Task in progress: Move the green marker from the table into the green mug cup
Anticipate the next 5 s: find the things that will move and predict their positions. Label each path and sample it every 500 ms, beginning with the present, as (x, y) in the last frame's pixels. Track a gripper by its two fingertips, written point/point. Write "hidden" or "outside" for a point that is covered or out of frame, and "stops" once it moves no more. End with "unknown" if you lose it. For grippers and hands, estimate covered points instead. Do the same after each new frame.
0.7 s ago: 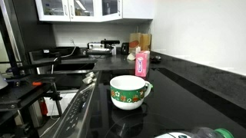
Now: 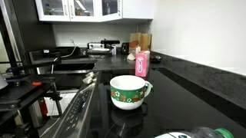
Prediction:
green marker: (143, 85) (143, 85) (143, 85) (143, 85) (143, 85) (143, 85) (143, 85) (143, 85) (143, 84) (144, 76) (145, 69)
gripper: outside outside/(92, 7) (115, 21)/(122, 23) (133, 25)/(144, 25) (136, 47)/(149, 46) (144, 64)/(154, 62) (146, 75)/(155, 73) (146, 83)/(153, 79) (143, 87)/(149, 83) (146, 86)/(148, 85) (146, 77)/(148, 76)

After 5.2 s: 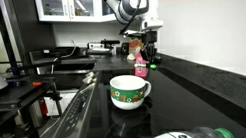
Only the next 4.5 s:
green marker: (146, 66) (153, 47) (143, 39) (132, 32) (131, 44) (136, 67) (138, 73) (136, 78) (134, 84) (132, 86)
gripper: (148, 69)/(150, 68) (157, 47)/(160, 47) (149, 23)/(152, 23) (126, 13)/(132, 14) (130, 38)/(136, 39) (135, 63)/(140, 63) (137, 68)/(142, 69) (132, 66)/(148, 67) (130, 51)/(151, 53) (129, 34)/(150, 36)

